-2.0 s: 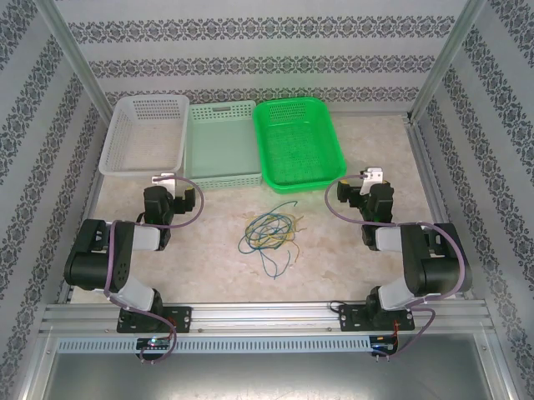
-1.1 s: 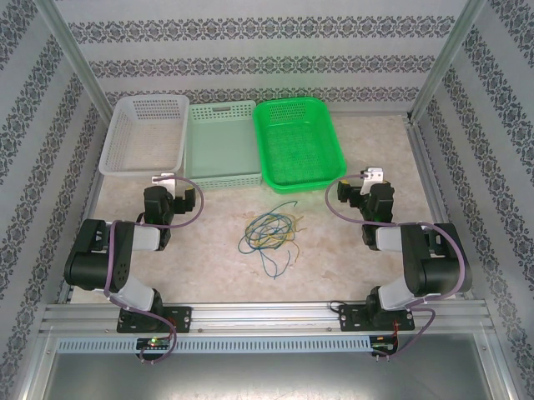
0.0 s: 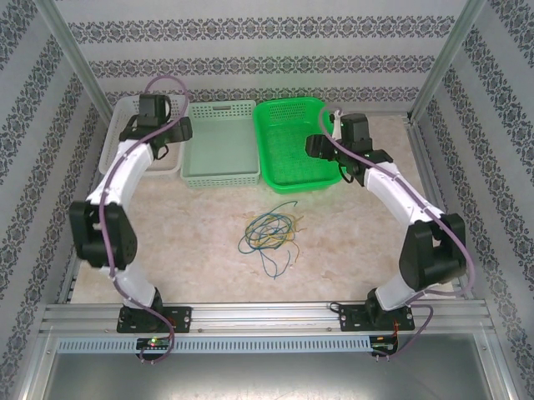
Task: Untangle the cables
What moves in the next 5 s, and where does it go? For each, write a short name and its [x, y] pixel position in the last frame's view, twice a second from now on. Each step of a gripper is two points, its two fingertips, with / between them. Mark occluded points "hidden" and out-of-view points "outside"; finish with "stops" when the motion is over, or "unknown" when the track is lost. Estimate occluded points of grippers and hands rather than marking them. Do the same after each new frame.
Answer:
white plastic basket: [145, 135] [149, 134] [179, 136] stops
pale green basket: [220, 143] [222, 143] [251, 143] [256, 143] stops
bright green basket: [299, 144] [299, 144] [325, 143] [331, 143] stops
yellow cable: [276, 230] [276, 230] [276, 230] [276, 230] [276, 230] [276, 230] [276, 230] [282, 204] [285, 198] [289, 196] [289, 196]
yellow cable: [279, 238] [279, 238] [279, 238] [279, 238] [279, 238] [279, 238] [279, 238] [283, 223] stops
yellow cable: [270, 233] [270, 233] [270, 233] [270, 233] [270, 233] [270, 233] [270, 233] [278, 219] stops
blue cable: [267, 242] [267, 242] [267, 242] [267, 242] [267, 242] [267, 242] [267, 242] [273, 220] stops
dark green cable: [269, 227] [269, 227] [269, 227] [269, 227] [269, 227] [269, 227] [269, 227] [271, 212] stops
robot's left gripper: [157, 131]/[184, 128] [183, 160]/[193, 158] [212, 163]/[223, 163] [214, 162]/[239, 160] [215, 159]/[243, 160] [218, 167]/[246, 167] [219, 165]/[247, 166] [238, 167]/[265, 172] [266, 167]/[287, 178] [278, 168]/[295, 181] [283, 169]/[299, 184]
robot's right gripper: [311, 142]/[333, 144] [303, 163]/[323, 167] [325, 168]/[344, 173] [324, 188]/[345, 191] [305, 239]/[326, 237] [293, 227]/[311, 227] [296, 211]/[297, 212] [299, 168]/[300, 168] [289, 161]/[290, 161] [295, 157]/[296, 157] [295, 157]/[295, 158]

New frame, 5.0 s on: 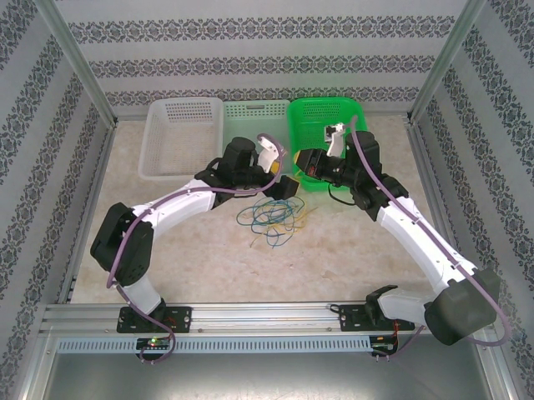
yellow cable: [289, 196] [290, 188] [290, 182] [288, 181] [284, 183] [285, 188] [283, 193] [285, 196] [288, 191] [292, 185] [296, 177]
yellow cable: [283, 219] [284, 213] [286, 206] [285, 206] [285, 204] [290, 203] [287, 208] [290, 211] [298, 206] [318, 197] [318, 190]
yellow cable: [280, 219] [279, 214] [276, 207] [276, 207] [276, 208] [276, 209] [271, 211] [272, 213] [275, 215] [283, 222] [284, 221]
blue cable: [270, 218] [269, 214] [269, 209] [269, 209] [269, 209] [269, 209] [265, 209] [264, 211] [264, 212] [275, 212] [282, 210]
dark green cable: [269, 212] [267, 207] [265, 202] [265, 202] [265, 202] [265, 202] [261, 204] [260, 206] [261, 206] [270, 208] [274, 205]
robot's left gripper: [282, 169]/[299, 184] [301, 168]/[307, 174] [301, 167]/[301, 167] [298, 165]/[299, 165] [289, 158]/[289, 158] [282, 156]/[294, 161] [278, 171]/[293, 176] [278, 173]/[292, 180] [289, 169]/[301, 179] [289, 171]/[300, 181] [276, 164]/[293, 175]
robot's right gripper: [295, 157]/[296, 158] [295, 156]/[296, 157] [306, 168]/[317, 174] [312, 193]/[324, 198] [303, 204]/[315, 208] [299, 197]/[308, 200] [296, 205]/[297, 205] [299, 201]/[299, 201] [295, 197]/[295, 197] [302, 183]/[302, 183] [303, 172]/[304, 172]

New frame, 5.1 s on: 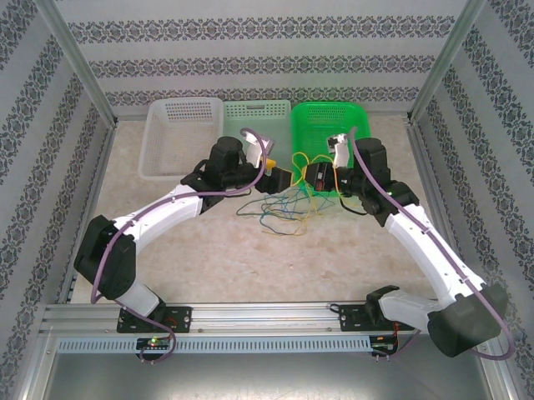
yellow cable: [296, 176] [282, 189] [280, 193] [279, 193] [280, 194] [284, 185] [287, 165] [294, 159] [300, 153] [298, 150] [296, 146]
yellow cable: [318, 188] [308, 205] [306, 208] [306, 210] [305, 213] [311, 227] [320, 234] [325, 224] [330, 213] [326, 230] [318, 229]
blue cable: [284, 209] [285, 217] [285, 217] [284, 218] [283, 219] [284, 219] [285, 219] stops
robot's left gripper: [275, 164]/[292, 175] [279, 170]/[293, 179] [281, 181]/[293, 179] [285, 176]/[295, 171] [290, 179]/[293, 177] [290, 178]/[290, 178] [294, 165]/[294, 165] [299, 139]/[299, 140] [308, 141]/[309, 141] [305, 143]/[306, 144] [304, 137]/[306, 138]
robot's right gripper: [303, 172]/[303, 172] [292, 188]/[292, 188] [290, 195]/[290, 195] [291, 197]/[292, 197] [290, 199]/[290, 199] [300, 223]/[317, 225] [312, 233]/[333, 236] [322, 224]/[346, 224] [328, 191]/[348, 198] [319, 225]/[338, 226] [315, 233]/[335, 231]

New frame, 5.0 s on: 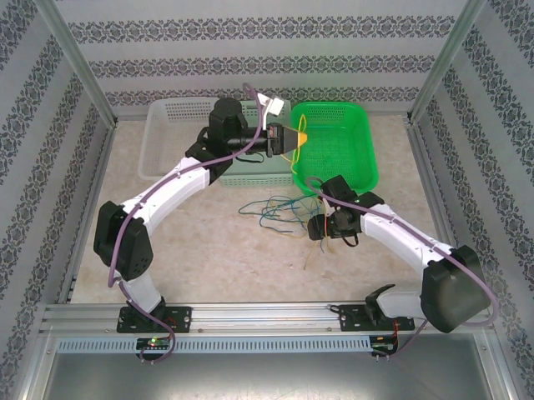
yellow cable: [296, 146] [313, 123] [308, 144] [310, 148] [310, 149] [315, 143] stops
yellow cable: [318, 229] [325, 233] [326, 235] [327, 234] [328, 234] [328, 233] [328, 231] [329, 230] [330, 227] [332, 224] [332, 217]
robot's left gripper: [304, 136]/[306, 137] [325, 107]/[326, 108] [313, 126]/[318, 124] [308, 139]/[321, 131] [292, 136]/[311, 133] [300, 168]/[315, 171] [320, 183]/[325, 193] [325, 192]/[329, 203] [327, 201]/[328, 205] [326, 203]/[326, 204] [325, 194]/[326, 195]
robot's right gripper: [315, 233]/[335, 231] [316, 234]/[337, 235] [319, 231]/[340, 235] [320, 231]/[341, 235] [321, 229]/[341, 232] [320, 223]/[339, 225] [315, 224]/[333, 224] [314, 223]/[333, 223] [313, 223]/[332, 223] [318, 227]/[342, 229] [322, 220]/[348, 225]

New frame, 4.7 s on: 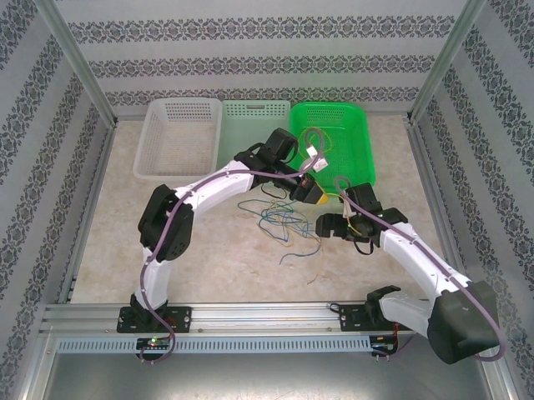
yellow cable: [333, 223] [332, 212] [328, 193] [324, 170] [317, 151] [309, 141] [303, 137] [305, 135] [309, 141] stops
blue cable: [287, 228] [288, 227] [289, 225] [290, 221] [291, 216] [289, 217] [286, 219] [288, 219] [298, 224] stops
robot's left gripper: [327, 200]/[327, 200] [322, 188]/[323, 188] [319, 173]/[320, 174] [307, 159]/[307, 159] [297, 144]/[297, 144] [293, 134]/[293, 134] [291, 130]/[291, 130] [290, 132]/[290, 132] [289, 138]/[290, 137] stops
robot's right gripper: [321, 229]/[347, 232] [321, 222]/[343, 227] [322, 225]/[332, 229] [325, 231]/[329, 232] [329, 229]/[330, 229] [316, 240]/[317, 240] [311, 243]/[312, 242] [305, 245]/[320, 241] [318, 224]/[340, 223] [298, 199]/[320, 194] [282, 184]/[298, 178]

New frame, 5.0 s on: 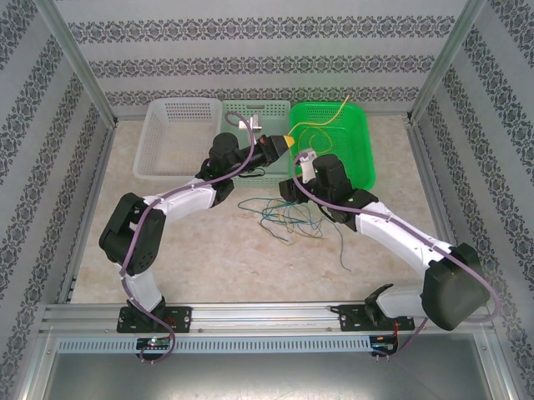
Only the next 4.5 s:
yellow cable: [308, 138] [323, 141] [339, 124] [350, 98] [342, 123] [334, 148] [329, 143] stops
robot's left gripper: [291, 140]/[292, 140] [280, 147]/[294, 140] [262, 159]/[283, 158] [258, 168]/[281, 168] [254, 172]/[277, 172] [253, 173]/[276, 174] [253, 173]/[276, 174] [253, 173]/[276, 174] [252, 173]/[275, 174] [247, 188]/[271, 187]
robot's right gripper: [282, 184]/[298, 178] [290, 178]/[291, 177] [310, 138]/[310, 138] [319, 109]/[319, 109] [321, 127]/[321, 127] [320, 142]/[321, 142] [317, 149]/[322, 150] [324, 143]/[338, 144] [314, 156]/[328, 158] [305, 182]/[318, 181]

